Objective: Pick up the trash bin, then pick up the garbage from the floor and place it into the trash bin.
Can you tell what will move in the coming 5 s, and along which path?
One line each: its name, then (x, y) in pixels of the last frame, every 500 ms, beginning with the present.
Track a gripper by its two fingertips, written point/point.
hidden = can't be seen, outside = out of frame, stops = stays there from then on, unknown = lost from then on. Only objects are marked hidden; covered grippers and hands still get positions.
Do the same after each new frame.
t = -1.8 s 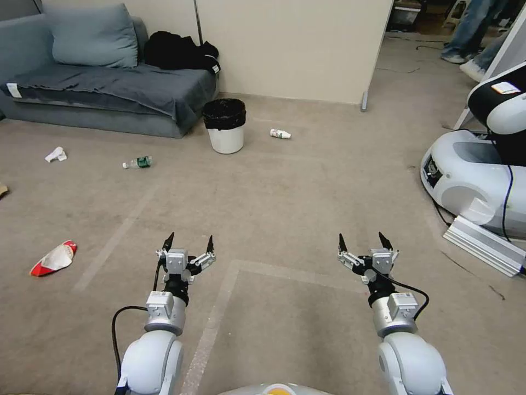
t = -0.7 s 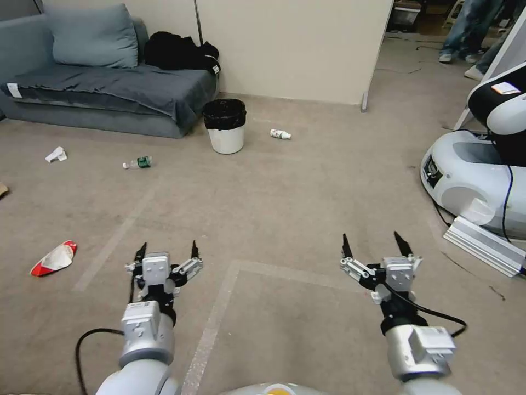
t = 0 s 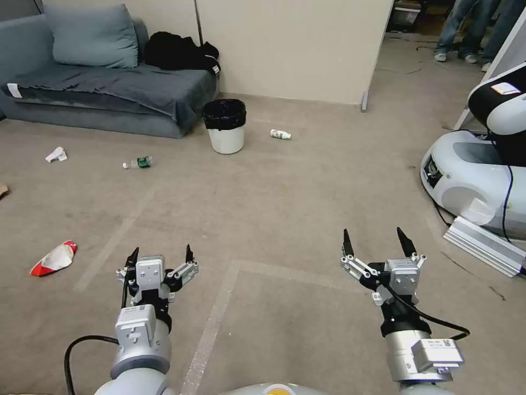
white trash bin with black liner: (225, 126) (225, 126) (223, 133) (222, 140) (220, 149) (216, 161) (211, 179) (206, 200) (199, 224) (192, 252) (189, 267)
small white plastic bottle: (280, 134) (280, 134) (281, 141) (282, 148) (282, 156) (284, 168) (285, 185) (287, 204) (289, 225) (291, 250) (293, 263)

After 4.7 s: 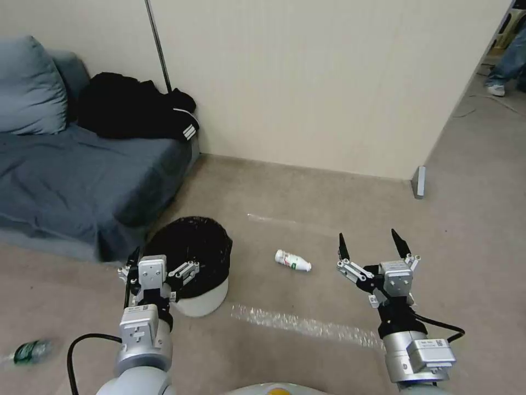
white trash bin with black liner: (189, 265) (189, 269) (188, 273) (188, 274) (188, 274) (188, 274) (187, 275) (185, 278) (194, 282) (196, 283) (205, 282)
robot's left gripper: (138, 249)/(188, 245) (138, 248)/(187, 244) (125, 245)/(174, 238) (113, 250)/(159, 238) (119, 266)/(161, 253) (121, 276)/(162, 263) (124, 285)/(163, 273) (135, 287)/(165, 278) (147, 287)/(159, 283) (149, 289)/(159, 286) (161, 283)/(163, 282)
robot's right gripper: (392, 232)/(341, 236) (388, 230)/(338, 235) (390, 226)/(339, 232) (389, 226)/(337, 233) (387, 227)/(336, 234) (386, 228)/(336, 235) (384, 228)/(333, 236) (381, 229)/(331, 238) (380, 229)/(330, 238) (380, 229)/(330, 237) (384, 228)/(334, 234)

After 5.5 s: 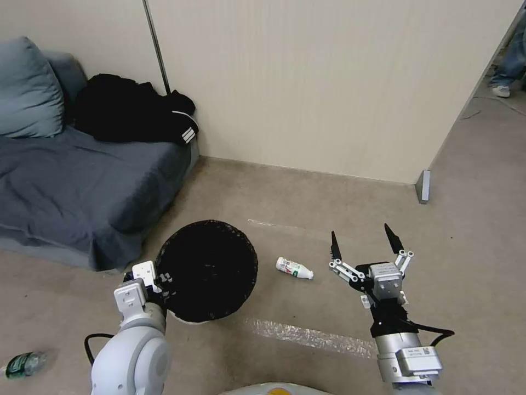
robot's right gripper: (385, 227)/(334, 234) (395, 223)/(341, 229) (394, 221)/(340, 227) (392, 222)/(338, 229) (389, 223)/(336, 230) (389, 211)/(340, 218) (363, 198)/(323, 212) (329, 214)/(301, 234) (297, 227)/(278, 249) (288, 240)/(272, 264) (289, 239)/(274, 260)

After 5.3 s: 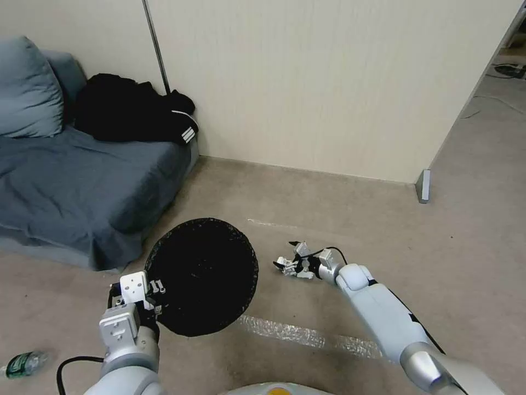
white trash bin with black liner: (201, 277) (202, 277) (203, 278) (203, 278) (203, 278) (204, 277) (207, 277) (212, 277) (215, 280) (219, 282) (215, 279)
small white plastic bottle: (294, 268) (294, 268) (294, 268) (294, 268) (292, 271) (291, 254) (275, 217) (240, 237) (218, 248) (200, 252) (204, 300)
robot's left gripper: (149, 269)/(150, 269) (150, 270)/(150, 270) (150, 271)/(151, 270) (151, 270)/(151, 270) (151, 270)/(152, 270) (151, 269)/(151, 269) (156, 268)/(157, 268) (162, 267)/(163, 267) (166, 268)/(167, 268) (169, 271)/(169, 271) (165, 268)/(165, 268)
robot's right gripper: (289, 243)/(274, 262) (297, 254)/(281, 272) (302, 257)/(285, 275) (300, 265)/(289, 277) (298, 272)/(292, 279) (299, 258)/(291, 264) (282, 213)/(273, 222) (247, 232)/(236, 247) (223, 251)/(212, 266) (209, 246)/(195, 265) (217, 244)/(191, 282)

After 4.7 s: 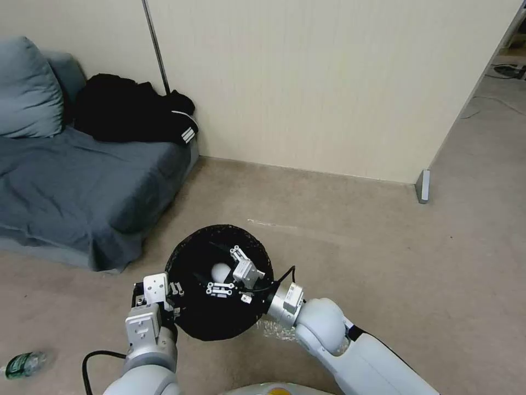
white trash bin with black liner: (219, 282) (215, 280) (214, 281) (212, 281) (210, 276) (210, 274) (210, 276) (211, 280) stops
small white plastic bottle: (219, 276) (204, 301) (205, 303) (203, 302) (201, 297) (201, 293) (201, 295) (203, 299) stops
robot's left gripper: (169, 271)/(169, 271) (165, 269)/(165, 269) (165, 271)/(165, 271) (163, 271)/(164, 271) (160, 267)/(160, 267) (160, 264)/(160, 264) (161, 267)/(161, 266) stops
robot's right gripper: (211, 245)/(191, 272) (218, 245)/(192, 283) (215, 226)/(185, 269) (257, 178)/(216, 212) (322, 207)/(276, 223) (344, 225)/(299, 236) (349, 221)/(304, 230) (349, 218)/(305, 226) (348, 217)/(304, 225) (341, 220)/(297, 230) (340, 221)/(295, 231)

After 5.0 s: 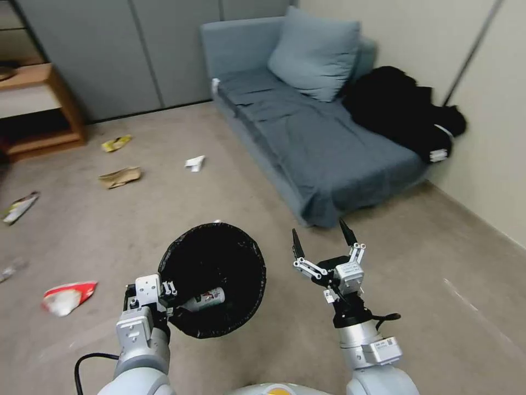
robot's right gripper: (340, 221)/(295, 231) (340, 219)/(294, 230) (339, 220)/(293, 232) (341, 218)/(295, 230) (336, 220)/(290, 232) (336, 220)/(290, 233) (331, 219)/(284, 235) (339, 216)/(298, 228) (318, 250)/(287, 261) (316, 268)/(291, 277) (322, 267)/(297, 274)

